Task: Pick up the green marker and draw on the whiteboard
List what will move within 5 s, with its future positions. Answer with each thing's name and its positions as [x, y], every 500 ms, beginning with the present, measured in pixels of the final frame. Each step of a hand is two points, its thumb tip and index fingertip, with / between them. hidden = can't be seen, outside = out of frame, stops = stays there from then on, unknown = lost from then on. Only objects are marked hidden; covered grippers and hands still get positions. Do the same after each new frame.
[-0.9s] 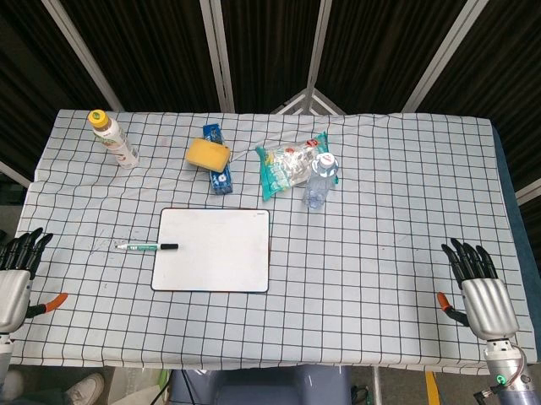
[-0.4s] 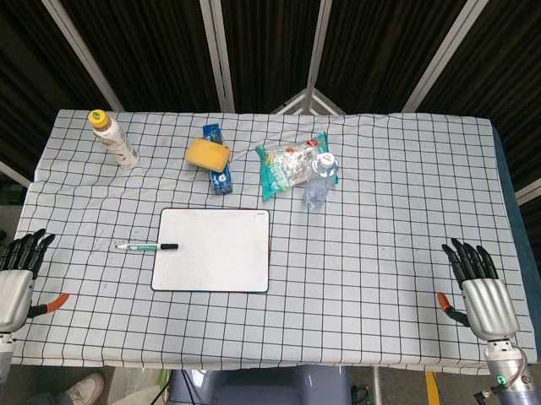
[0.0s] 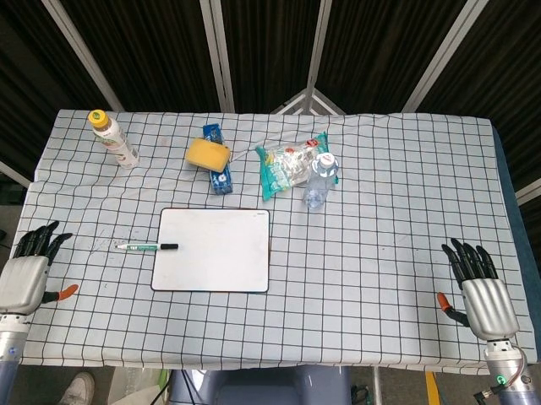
green marker with black cap: [147, 246] [147, 246] [147, 246] [148, 246] [159, 241] [203, 234] [235, 238] [242, 241] [216, 229] [208, 221] [239, 244]
left robot hand: [78, 286]/[72, 235] [117, 260]/[117, 236] [143, 252]/[143, 237] [154, 251]/[153, 240] [165, 245]/[164, 237] [207, 238]/[205, 230] [238, 242]/[236, 235] [244, 245]/[243, 237] [218, 233]/[217, 225] [211, 224]/[208, 218] [241, 247]/[240, 240]

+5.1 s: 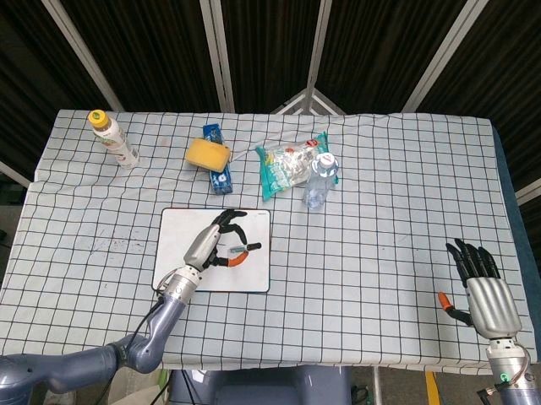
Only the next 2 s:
green marker with black cap: [245, 248] [249, 248] [226, 253] [195, 253] [172, 244]
left robot hand: [247, 251]/[246, 245] [250, 252]/[249, 245] [229, 257]/[227, 250] [197, 258]/[195, 250] [174, 248]/[173, 240]

